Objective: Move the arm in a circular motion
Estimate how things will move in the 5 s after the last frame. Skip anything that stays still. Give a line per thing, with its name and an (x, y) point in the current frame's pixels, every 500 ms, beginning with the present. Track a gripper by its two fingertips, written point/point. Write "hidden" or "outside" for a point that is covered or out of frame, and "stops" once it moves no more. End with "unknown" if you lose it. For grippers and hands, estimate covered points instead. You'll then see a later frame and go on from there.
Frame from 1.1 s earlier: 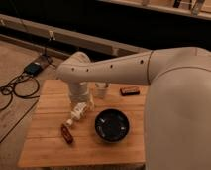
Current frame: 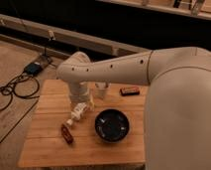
robot's right gripper: (74, 111)/(95, 109) (74, 111)/(95, 109) (74, 111)/(95, 109) (75, 112)/(96, 110) (95, 109)/(116, 111) (110, 94)/(129, 97) (103, 81)/(121, 82) (83, 81)/(100, 79) (61, 97)/(78, 89) (59, 115)/(78, 105) (81, 118)/(101, 113)

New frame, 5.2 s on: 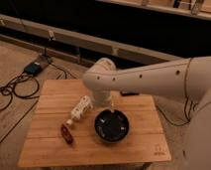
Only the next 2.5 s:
robot's right gripper: (93, 114)/(113, 111) (112, 95)/(131, 95) (102, 81)/(119, 79) (75, 85)/(92, 79) (60, 105)/(76, 94) (66, 121)/(86, 111)

